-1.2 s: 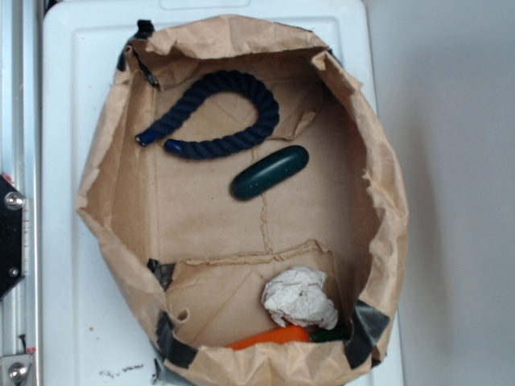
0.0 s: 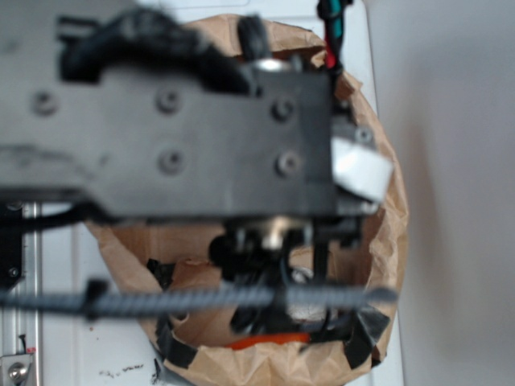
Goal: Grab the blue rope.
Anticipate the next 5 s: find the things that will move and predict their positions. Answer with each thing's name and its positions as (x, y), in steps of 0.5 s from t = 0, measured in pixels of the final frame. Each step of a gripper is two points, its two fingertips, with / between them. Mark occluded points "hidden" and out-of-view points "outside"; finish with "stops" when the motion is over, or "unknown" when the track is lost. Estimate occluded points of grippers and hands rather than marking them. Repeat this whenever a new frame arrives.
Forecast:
black robot gripper: (262, 283)/(266, 181) (271, 220)/(276, 127) (270, 213)/(275, 122) (253, 206)/(259, 118) (230, 194)/(237, 110) (212, 184)/(219, 105) (219, 180)/(223, 103) (225, 175)/(229, 102) (217, 169)/(223, 110) (209, 158)/(215, 123) (207, 148)/(212, 127)

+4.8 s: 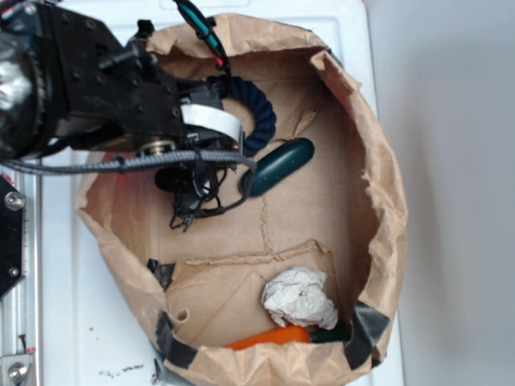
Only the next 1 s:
blue rope: (216, 119) (222, 116) (225, 109)
black robot gripper: (204, 151)/(209, 130) (206, 145)/(212, 123) (205, 138)/(211, 115)

